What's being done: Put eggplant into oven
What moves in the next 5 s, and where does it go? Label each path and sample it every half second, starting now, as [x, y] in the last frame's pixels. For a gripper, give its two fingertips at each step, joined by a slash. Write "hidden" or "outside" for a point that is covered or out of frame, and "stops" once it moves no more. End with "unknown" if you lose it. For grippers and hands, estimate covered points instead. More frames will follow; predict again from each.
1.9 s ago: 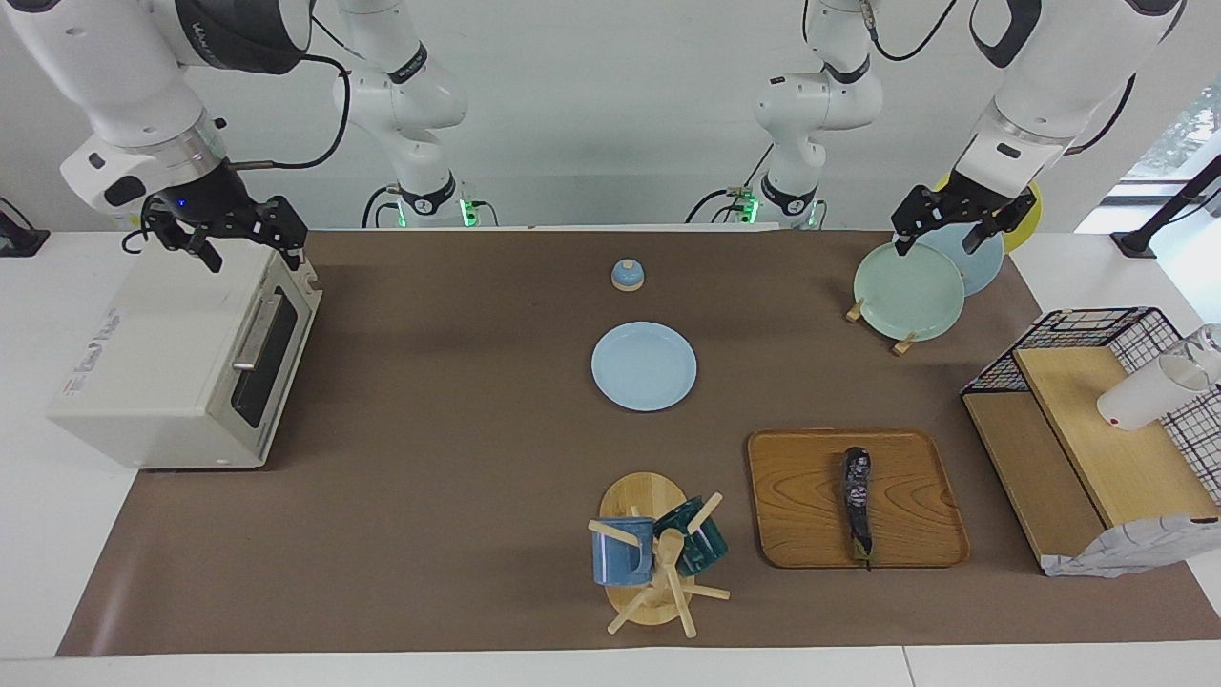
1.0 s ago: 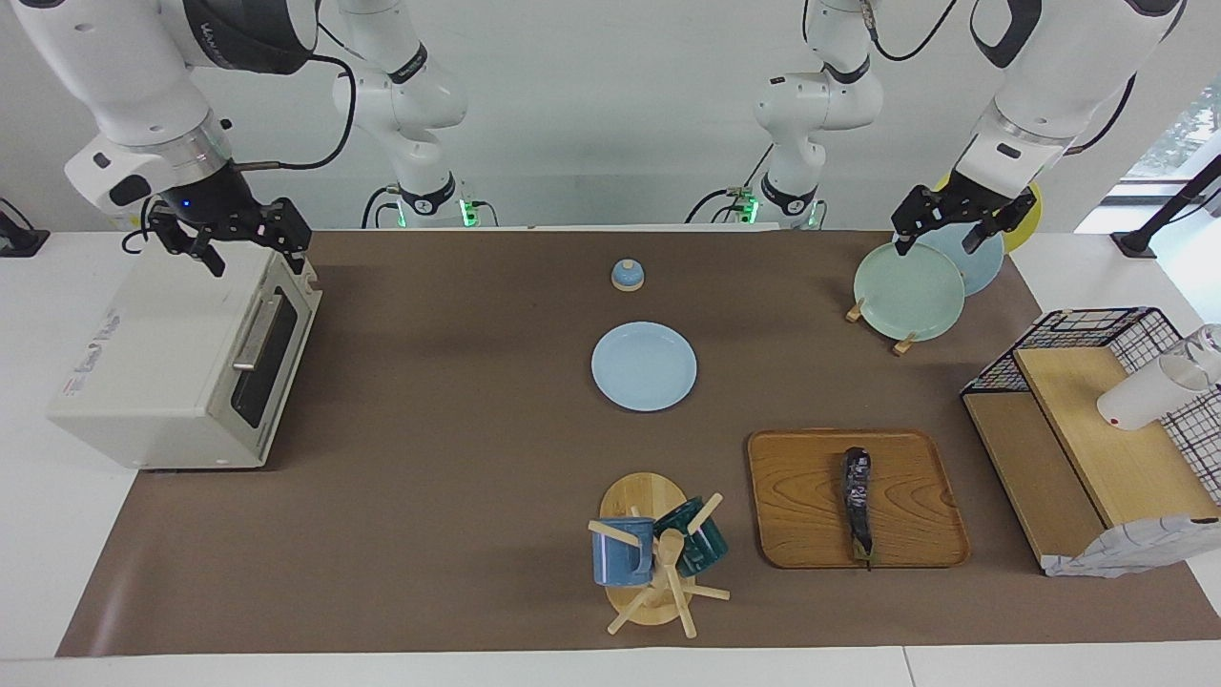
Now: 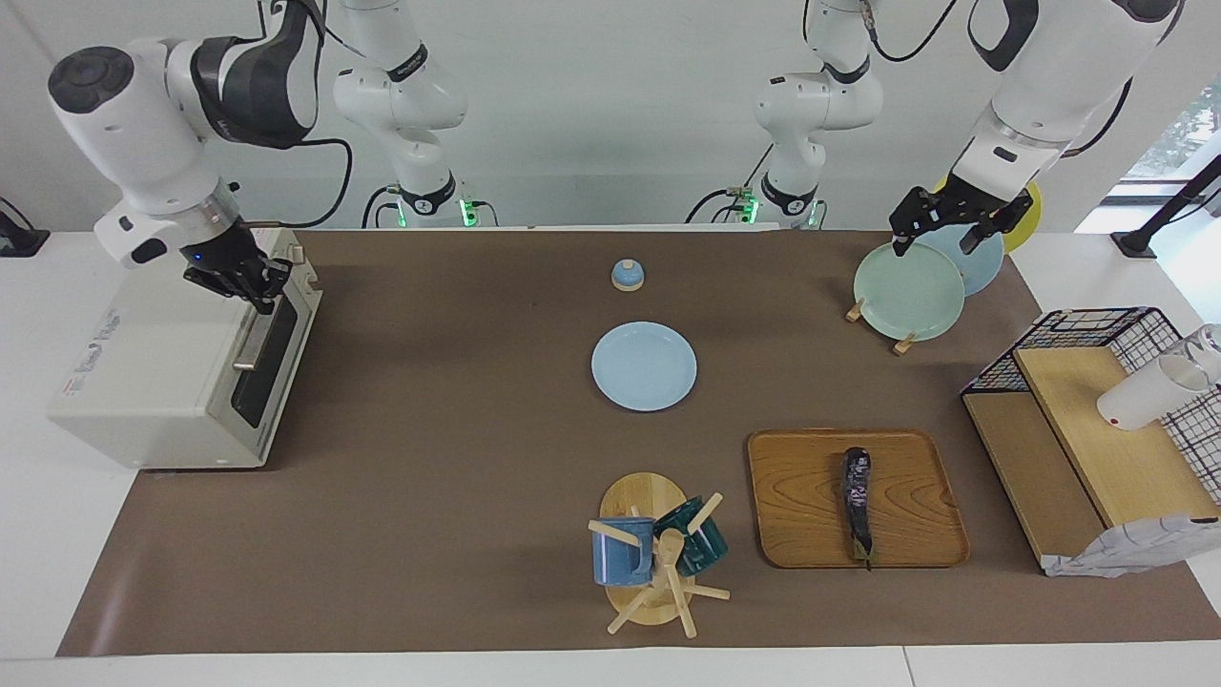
dark purple eggplant: [858, 504] [858, 504] [858, 504] [858, 504] [858, 504] [858, 504] [859, 504] [860, 500] [862, 454] [799, 402] [691, 365]
oven door with glass window: [271, 357] [271, 357] [272, 358] [282, 364] [294, 370] [308, 376] [321, 382] stops
robot's left gripper: [896, 268]/[958, 266] [863, 357]/[922, 357] [841, 410]/[897, 411] [840, 466]/[897, 468] [836, 477]/[893, 481] [827, 474]/[882, 479] [834, 474]/[871, 477] [844, 474]/[868, 476] [847, 413]/[873, 415] [753, 351]/[779, 353] [658, 331]/[681, 334]
robot's right gripper: [266, 315]/[266, 315] [261, 322]/[262, 322] [265, 324]/[266, 324] [293, 337]/[293, 337] [346, 360]/[347, 360] [357, 376]/[358, 376] [374, 394]/[375, 394] [380, 410]/[380, 410] [379, 417]/[379, 417] [406, 428]/[407, 428] [430, 405]/[448, 406]

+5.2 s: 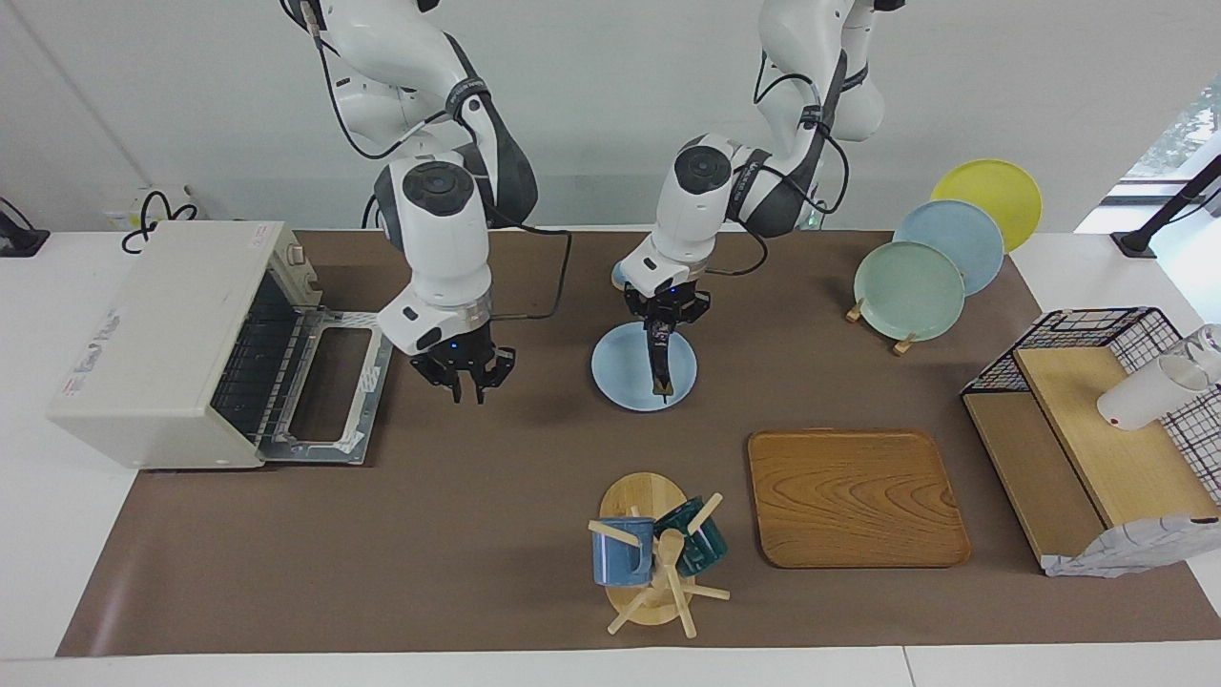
dark purple eggplant: [658, 355] [651, 365] [651, 365] [651, 365] [651, 365] [651, 365] [651, 365] [650, 365] [642, 365] [573, 373] [473, 375]
light blue plate: [643, 365] [643, 365] [643, 365] [643, 365] [643, 365] [643, 365] [643, 365] [643, 365] [634, 366] [565, 374] [467, 372]
robot's left gripper: [646, 329]/[668, 332] [637, 339]/[661, 342] [665, 332]/[717, 338] [779, 339]/[837, 345] [857, 316]/[917, 321] [904, 268]/[970, 269] [907, 258]/[972, 258] [901, 272]/[965, 272] [908, 253]/[974, 253] stops
robot's right gripper: [457, 399]/[477, 400] [456, 399]/[493, 401] [465, 395]/[501, 397] [562, 380]/[597, 383] [675, 375]/[716, 377] [683, 389]/[718, 390] [683, 387]/[716, 389] [684, 378]/[713, 380] [686, 375]/[689, 376] [618, 385]/[619, 385] [521, 391]/[522, 391]

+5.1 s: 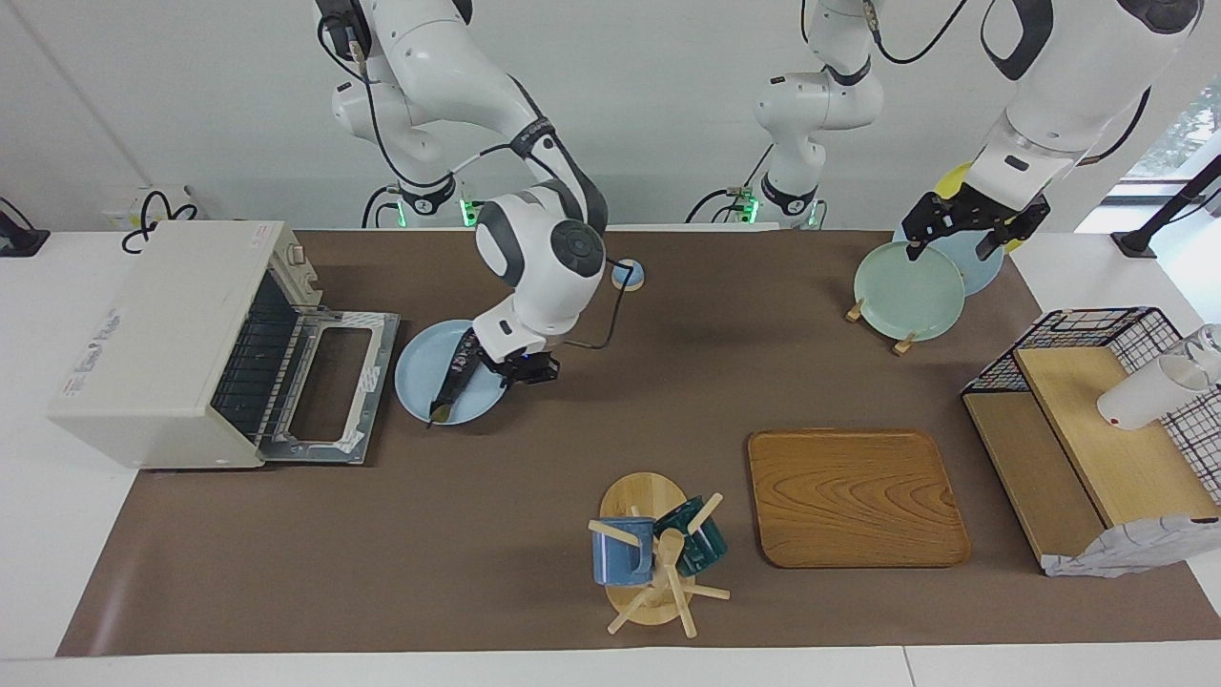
dark purple eggplant: [456, 376] [386, 357] [328, 361] [305, 365] [288, 369] [270, 372] [271, 370] [273, 367] [275, 365] [271, 364] [259, 363]
light blue plate: [450, 372] [384, 351] [323, 352] [301, 356] [285, 360] [269, 364] [268, 365] [270, 365] [271, 365] [267, 364] [254, 363]
robot's right gripper: [505, 386]/[507, 387] [435, 360]/[436, 360] [367, 364]/[369, 364] [346, 365]/[347, 366] [321, 367]/[322, 368] [303, 368]/[321, 371] [320, 372]/[369, 378] [406, 407]/[408, 407] [408, 404]/[408, 405] [383, 396]/[384, 396] [359, 378]/[360, 378]

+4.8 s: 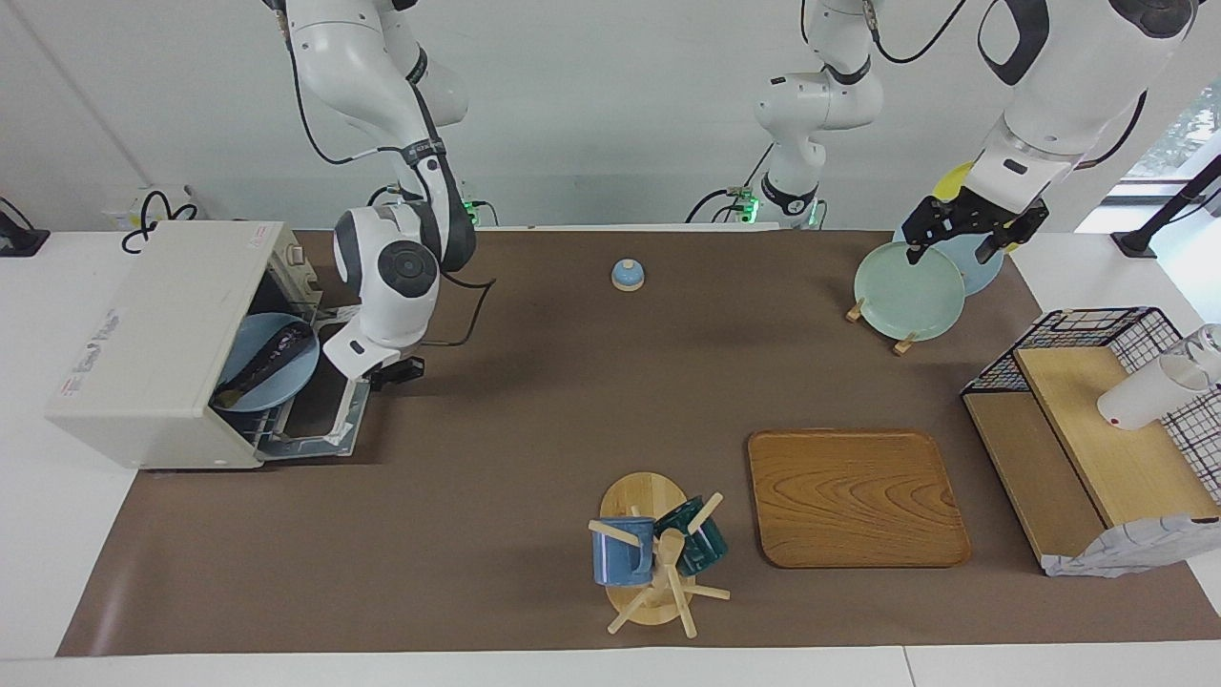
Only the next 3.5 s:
light blue plate: [261, 363] [242, 363] stops
oven door with glass window: [324, 382] [285, 364] [274, 359] stops
robot's right gripper: [374, 388]/[375, 388] [311, 354]/[311, 354] [271, 344]/[278, 345] [264, 342]/[302, 344] [270, 319]/[335, 319] [233, 263]/[301, 266] [214, 241]/[282, 245] [220, 244]/[288, 248]

